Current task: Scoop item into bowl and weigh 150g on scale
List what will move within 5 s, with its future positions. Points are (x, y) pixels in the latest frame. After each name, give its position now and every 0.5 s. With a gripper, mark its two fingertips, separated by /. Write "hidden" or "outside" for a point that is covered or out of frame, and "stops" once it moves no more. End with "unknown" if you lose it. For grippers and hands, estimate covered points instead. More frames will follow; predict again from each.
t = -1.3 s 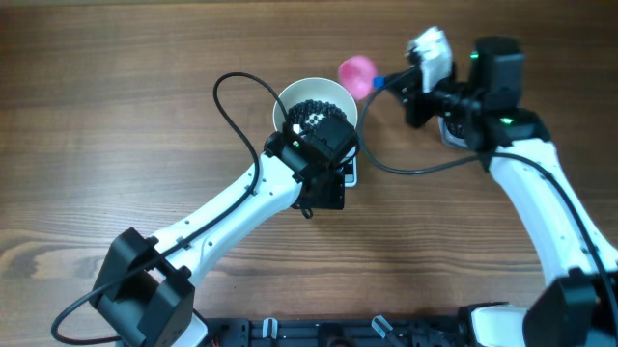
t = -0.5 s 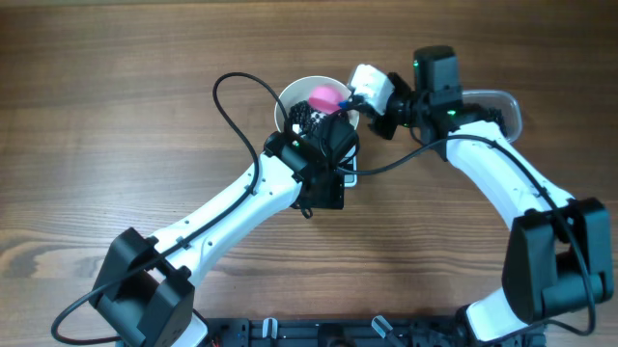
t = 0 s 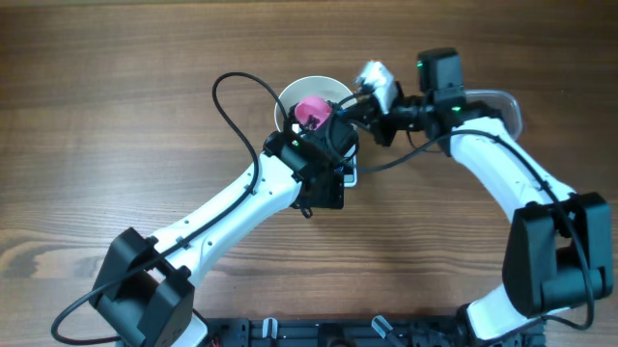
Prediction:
pink scoop with blue handle: (323, 113) (334, 104) (345, 96) (354, 89) (350, 89) (382, 77) (409, 69) (378, 79) (347, 89) (331, 91) (338, 83)
robot's right gripper: (346, 114)/(346, 113) (363, 92)/(364, 91) (384, 81)/(385, 80) (372, 98)/(373, 97) (370, 94)/(371, 93) (382, 84)/(382, 83) (513, 89)/(514, 90) (411, 88)/(412, 88) (350, 92)/(351, 91) (348, 109)/(349, 108) (365, 102)/(365, 101)

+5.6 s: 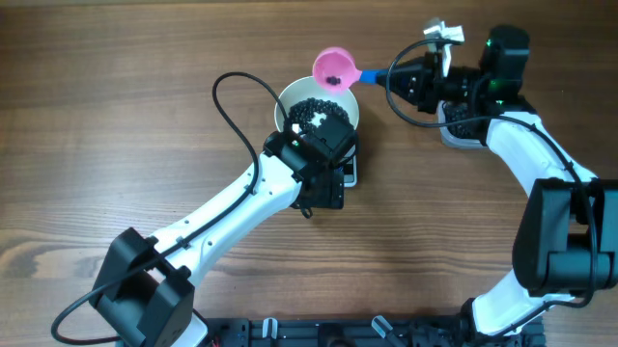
pink scoop with blue handle: (347, 72) (357, 70) (367, 67) (351, 79) (347, 80) (346, 82) (346, 85) (347, 85) (348, 82) (347, 84) (381, 74)
robot's right gripper: (378, 77)/(378, 76) (385, 75)/(385, 75) (390, 80)/(390, 79) (373, 86)/(374, 84) (370, 88)/(370, 86) (369, 88)/(370, 86) (368, 94)/(369, 93) (370, 91)/(371, 89) (372, 90)/(372, 88) (370, 90)/(371, 89) (382, 74)/(383, 73)

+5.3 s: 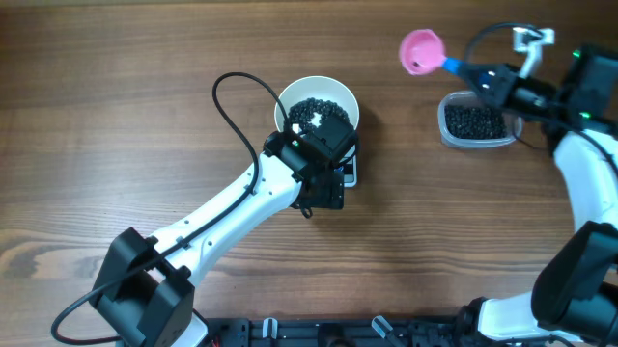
pink scoop with blue handle: (434, 57) (501, 111) (498, 130) (497, 131) (498, 129) (498, 126) stops
robot's right gripper: (461, 70)/(461, 70) (521, 120)/(522, 123) (517, 122)/(542, 153) (467, 106)/(478, 119) (502, 142)/(519, 150) (460, 129)/(479, 146) (465, 100)/(495, 119) (492, 97)/(533, 117) (502, 57)/(576, 37) (467, 160)/(549, 133) (462, 171)/(530, 161)

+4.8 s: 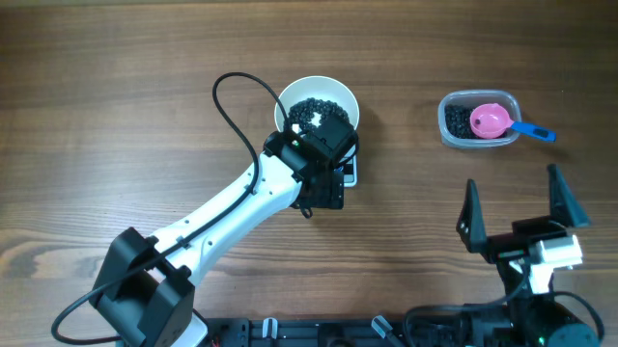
robot's left gripper: (279, 192)/(328, 196) (279, 192)/(328, 196) (280, 192)/(328, 196) (279, 192)/(328, 196) (279, 192)/(328, 196) (279, 192)/(328, 196) (279, 192)/(328, 196) (280, 192)/(328, 196) (282, 185)/(328, 185) (210, 71)/(257, 46) (113, 89)/(156, 60)
robot's right gripper: (473, 178)/(550, 164) (437, 179)/(492, 170) (425, 185)/(477, 173) stops

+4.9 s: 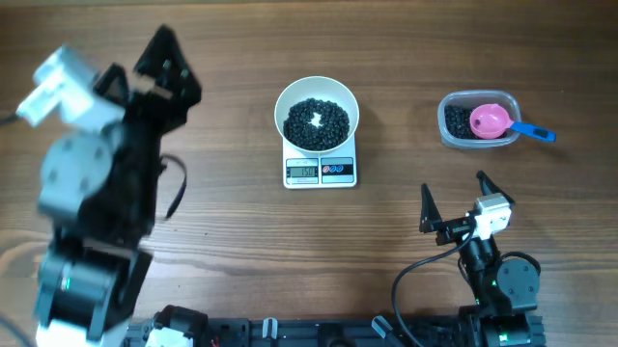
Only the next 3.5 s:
robot's left gripper: (120, 64)/(167, 30) (126, 148)/(143, 136) (119, 176)/(121, 176) (131, 174)/(159, 191) (155, 177)/(199, 172) (141, 190)/(189, 179) stops

